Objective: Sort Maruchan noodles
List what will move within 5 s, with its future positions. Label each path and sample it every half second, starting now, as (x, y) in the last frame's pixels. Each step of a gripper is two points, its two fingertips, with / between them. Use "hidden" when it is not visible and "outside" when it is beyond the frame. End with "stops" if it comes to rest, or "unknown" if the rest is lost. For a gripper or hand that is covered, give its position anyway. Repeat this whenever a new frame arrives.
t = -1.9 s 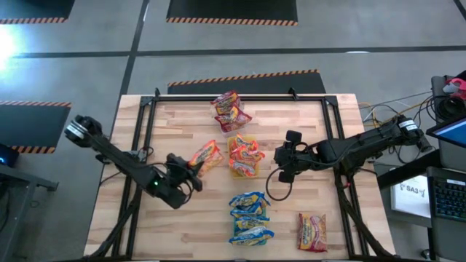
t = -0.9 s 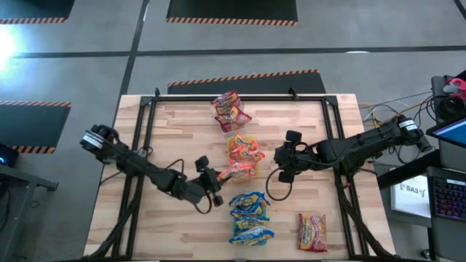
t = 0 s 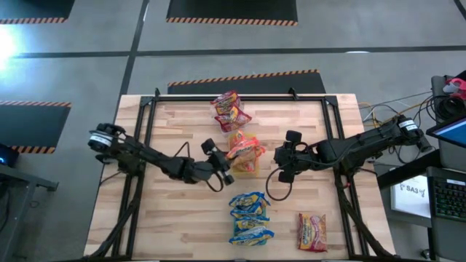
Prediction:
robot's left gripper: (236, 152)/(237, 154) (240, 161)/(241, 164) (241, 148)/(242, 150) (241, 157)/(241, 159) (240, 157)/(240, 160) (240, 152)/(241, 156) (235, 144)/(239, 154) (222, 138)/(229, 146) (216, 148)/(223, 157) (213, 145)/(220, 153) (212, 144)/(219, 153)
robot's right gripper: (274, 158)/(276, 150) (274, 158)/(276, 150) (274, 158)/(276, 150) (274, 158)/(276, 150) (274, 158)/(276, 150) (274, 158)/(276, 150) (274, 158)/(276, 150) (274, 158)/(276, 150) (274, 158)/(276, 150) (269, 161)/(270, 153) (263, 179)/(263, 171)

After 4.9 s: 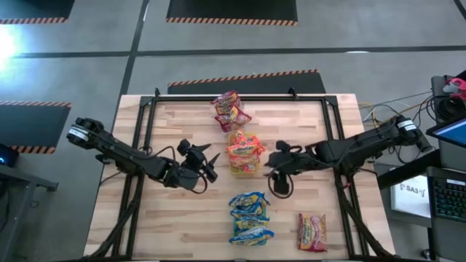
maroon Maruchan noodle packet: (312, 232) (312, 232) (312, 232) (312, 232) (312, 232) (312, 232) (312, 232) (312, 232) (307, 228) (301, 223) (299, 217)
robot's right gripper: (264, 173)/(264, 165) (262, 174)/(263, 166) (262, 169)/(264, 162) (260, 169)/(262, 161) (286, 178)/(289, 173) (306, 199)/(308, 193) (315, 226)/(315, 220) (319, 239)/(318, 232) (310, 231)/(309, 224) (304, 217)/(304, 210) (301, 222)/(298, 216)

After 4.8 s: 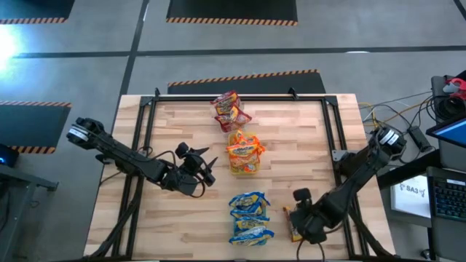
maroon Maruchan noodle packet: (301, 223) (298, 210) (295, 196) (293, 189) (294, 188) (293, 187) (291, 179) (288, 165) (285, 151) stops
robot's right gripper: (301, 222)/(299, 215) (300, 221)/(298, 214) (296, 195)/(298, 188) (288, 179)/(292, 174) (295, 183)/(300, 179) (304, 188)/(310, 182) (299, 196)/(299, 188) (292, 180)/(292, 172) (287, 156)/(290, 149) (282, 160)/(283, 153) (284, 165)/(284, 159)

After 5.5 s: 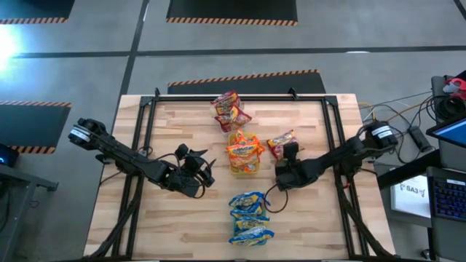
maroon Maruchan noodle packet: (285, 147) (285, 146) (285, 146) (285, 146) (283, 146) (279, 144) (273, 132) (267, 115) (265, 111) (261, 109) (257, 107)
robot's left gripper: (208, 151)/(216, 159) (208, 151)/(216, 159) (208, 151)/(216, 159) (208, 151)/(216, 159) (208, 151)/(216, 159) (209, 151)/(217, 159) (208, 144)/(217, 151) (221, 138)/(229, 146) (232, 119)/(238, 124) (242, 115)/(244, 118) (243, 116)/(244, 117)
robot's right gripper: (285, 160)/(284, 153) (285, 157)/(284, 151) (285, 157)/(284, 151) (284, 155)/(284, 152) (283, 153)/(283, 152) (283, 147)/(283, 147) (284, 135)/(284, 135) (272, 121)/(272, 121) (270, 116)/(270, 116) (267, 111)/(267, 111) (261, 113)/(261, 113)

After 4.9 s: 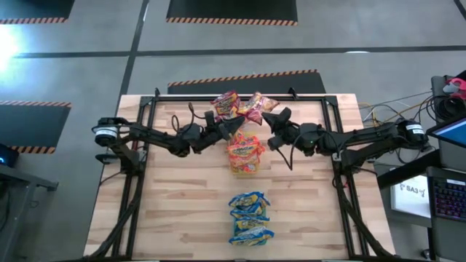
maroon Maruchan noodle packet: (258, 108) (255, 104) (250, 106) (253, 108) (252, 109) (251, 110) (240, 116) (239, 122) stops
robot's left gripper: (243, 116)/(244, 117) (244, 118)/(245, 118) (242, 115)/(243, 115) (241, 114)/(243, 114) (242, 114)/(243, 114) (242, 114)/(243, 114) (238, 104)/(239, 104) (240, 104)/(241, 105) (238, 116)/(240, 120) (228, 120)/(230, 127) (228, 122)/(230, 132)
robot's right gripper: (262, 114)/(262, 114) (261, 110)/(261, 110) (251, 114)/(251, 114) (247, 118)/(247, 118) (247, 119)/(247, 119) (249, 120)/(248, 119) (251, 124)/(251, 121) (254, 120)/(254, 116) (263, 120)/(264, 116) (262, 127)/(263, 122) (260, 130)/(262, 121)

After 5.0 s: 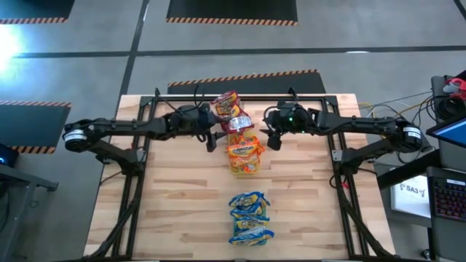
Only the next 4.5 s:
maroon Maruchan noodle packet: (238, 123) (239, 123) (240, 123) (238, 121) (236, 119) (238, 109) (234, 111) stops
robot's left gripper: (228, 122)/(230, 132) (229, 124)/(233, 135) (234, 122)/(238, 133) (238, 118)/(242, 128) (237, 120)/(238, 123) (237, 106)/(237, 106) (231, 116)/(231, 116) (228, 116)/(228, 116) (225, 111)/(228, 116) (227, 102)/(231, 109)
robot's right gripper: (260, 130)/(262, 121) (256, 130)/(259, 122) (250, 131)/(253, 123) (245, 129)/(248, 121) (246, 129)/(248, 121) (257, 126)/(259, 118) stops

